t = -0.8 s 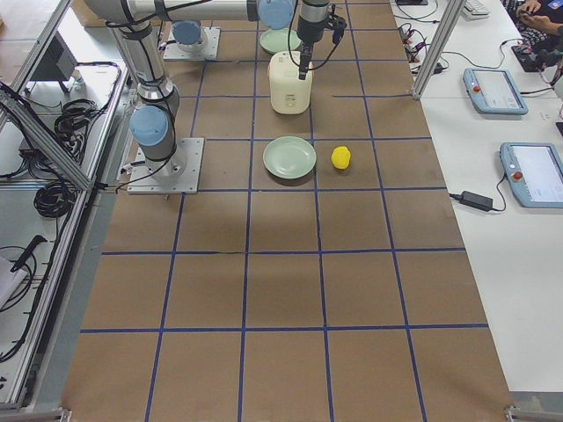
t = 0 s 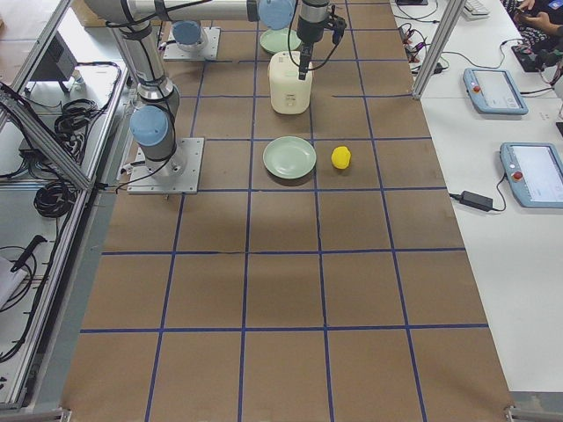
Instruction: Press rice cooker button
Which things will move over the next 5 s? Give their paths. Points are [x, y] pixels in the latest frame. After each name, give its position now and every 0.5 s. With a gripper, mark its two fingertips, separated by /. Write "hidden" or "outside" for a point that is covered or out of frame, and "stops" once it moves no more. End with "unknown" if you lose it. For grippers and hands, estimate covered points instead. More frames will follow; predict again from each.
black robot gripper: [301, 79]/[304, 79] [300, 77]/[302, 77] [298, 72]/[301, 72] [296, 65]/[299, 65] [301, 71]/[304, 71] [301, 74]/[304, 74] [302, 76]/[304, 76] [299, 69]/[302, 69] [297, 62]/[300, 62] [295, 56]/[297, 56] [296, 62]/[299, 62]

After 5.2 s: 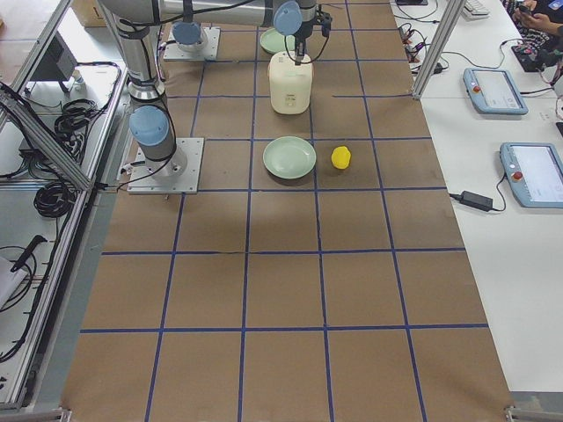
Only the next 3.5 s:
cream rice cooker lid: [290, 65] [290, 65] [290, 65] [290, 65] [290, 51] [289, 38] stops
black robot gripper: [296, 64]/[299, 64] [298, 68]/[301, 68] [296, 71]/[298, 71] [292, 74]/[295, 74] [303, 67]/[305, 67] [313, 62]/[316, 62] [316, 66]/[318, 66] [318, 70]/[321, 70]

